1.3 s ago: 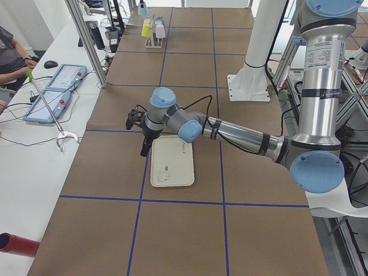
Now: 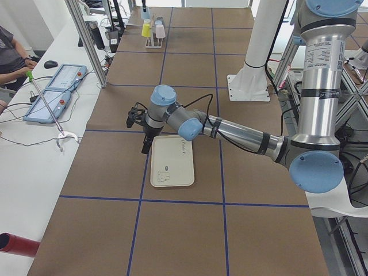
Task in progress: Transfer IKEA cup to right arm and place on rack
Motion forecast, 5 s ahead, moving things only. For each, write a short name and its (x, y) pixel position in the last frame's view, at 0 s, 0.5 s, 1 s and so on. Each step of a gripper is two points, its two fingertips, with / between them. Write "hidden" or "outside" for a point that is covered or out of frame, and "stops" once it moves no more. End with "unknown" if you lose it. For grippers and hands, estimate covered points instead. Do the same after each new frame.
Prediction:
robot's left gripper: (144, 152)/(149, 137) (144, 152)/(149, 136) (144, 152)/(149, 136) (145, 151)/(149, 135) (146, 151)/(151, 135) (146, 163)/(153, 147) (146, 180)/(154, 162) (155, 184)/(161, 165) (158, 183)/(163, 164) (159, 181)/(164, 162) (159, 180)/(165, 161)
robot's right gripper: (146, 14)/(145, 11) (148, 16)/(147, 14) (150, 20)/(149, 17) (150, 20)/(149, 15) (147, 12)/(146, 8) (160, 3)/outside (173, 3)/outside stops

